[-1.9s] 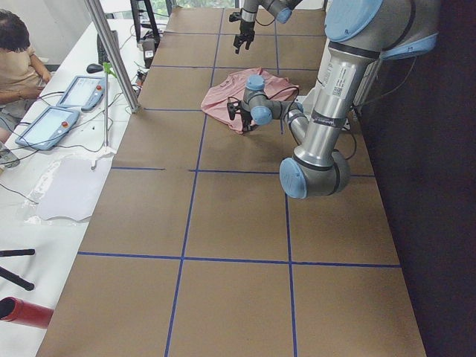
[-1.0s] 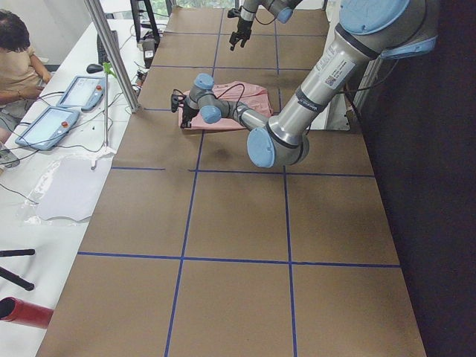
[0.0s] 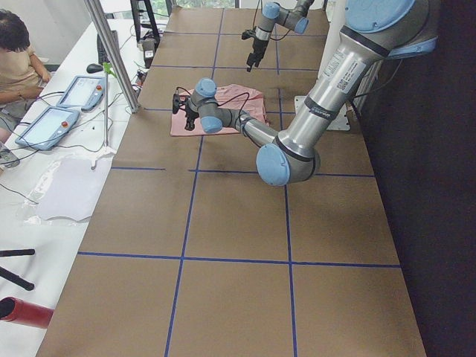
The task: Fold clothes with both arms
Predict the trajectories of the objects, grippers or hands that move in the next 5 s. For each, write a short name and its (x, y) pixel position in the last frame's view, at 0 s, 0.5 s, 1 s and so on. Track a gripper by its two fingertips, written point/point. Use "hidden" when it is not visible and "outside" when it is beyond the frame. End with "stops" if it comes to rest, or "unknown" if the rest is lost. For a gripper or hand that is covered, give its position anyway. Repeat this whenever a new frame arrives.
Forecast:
robot's left gripper: (188, 129)/(189, 118) (190, 131)/(191, 120) (191, 131)/(191, 120) (191, 131)/(191, 120) (191, 130)/(191, 119) (191, 131)/(191, 120) (191, 131)/(190, 119) (192, 132)/(192, 120) (194, 129)/(193, 118) (217, 122)/(215, 111) (250, 121)/(246, 112)
robot's right gripper: (251, 75)/(259, 70) (264, 92)/(270, 87) (255, 92)/(262, 88) (255, 93)/(262, 89) (256, 94)/(263, 90) (258, 95)/(265, 91) (260, 95)/(265, 92) (263, 95)/(263, 95) (263, 93)/(263, 93) stops

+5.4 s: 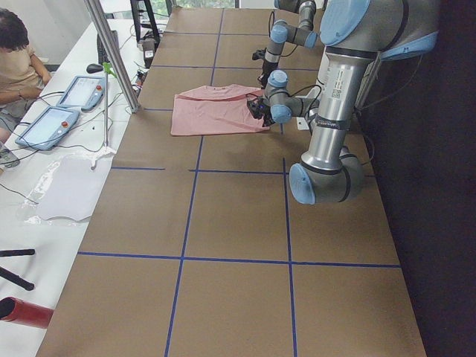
robot's left gripper: (265, 127)/(261, 120) (270, 131)/(266, 125) (269, 127)/(269, 127) (273, 110)/(273, 110) (265, 100)/(265, 99) (230, 104)/(230, 103) (208, 115)/(208, 115) (189, 125)/(189, 125) (182, 136)/(183, 122) (173, 154)/(178, 138) (152, 195)/(165, 176)
robot's right gripper: (263, 90)/(263, 90) (262, 90)/(262, 90) (262, 90)/(262, 90) (268, 80)/(268, 80) (256, 67)/(256, 67) (223, 73)/(223, 73) (205, 80)/(205, 80) (196, 86)/(197, 86) (180, 80)/(189, 75) (180, 50)/(188, 45) (190, 11)/(194, 5)

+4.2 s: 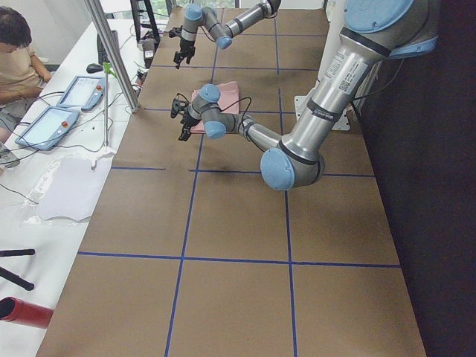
robot's left gripper: (181, 140)/(183, 124) (164, 170)/(173, 153) (150, 214)/(164, 193) (191, 252)/(201, 226) (199, 247)/(211, 224) (209, 243)/(219, 220) (214, 258)/(220, 232) stops
robot's right gripper: (178, 70)/(188, 65) (184, 32)/(189, 26) (201, 5)/outside (226, 6)/(226, 0) (231, 7)/(231, 1) (232, 8)/(232, 2) (234, 8)/(234, 2) stops

